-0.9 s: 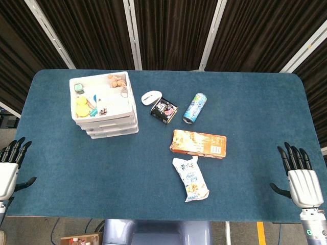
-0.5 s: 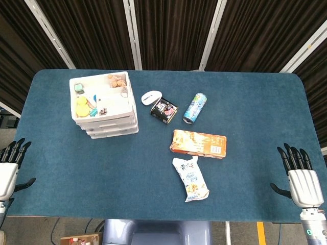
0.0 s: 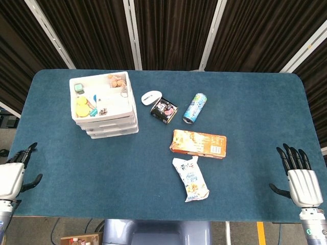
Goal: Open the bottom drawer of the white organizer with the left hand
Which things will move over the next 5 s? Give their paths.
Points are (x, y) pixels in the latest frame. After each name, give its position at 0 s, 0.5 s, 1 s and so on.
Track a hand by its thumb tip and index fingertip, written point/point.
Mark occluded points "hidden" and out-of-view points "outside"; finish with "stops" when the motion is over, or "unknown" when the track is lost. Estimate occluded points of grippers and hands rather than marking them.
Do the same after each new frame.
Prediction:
translucent bottom drawer: (112, 127) (112, 127) (112, 127) (112, 127) (112, 127) (113, 127) (114, 132) (114, 134) (114, 134) (115, 135) (117, 139)
left robot hand: (42, 174)/(37, 143) (68, 167)/(66, 145) (102, 161)/(99, 144) (117, 153)/(112, 137) (121, 149)/(115, 135) (125, 147)/(120, 135) (127, 152)/(125, 140) (124, 156)/(126, 145) (117, 154)/(120, 138) (111, 153)/(113, 140) (113, 160)/(117, 149)

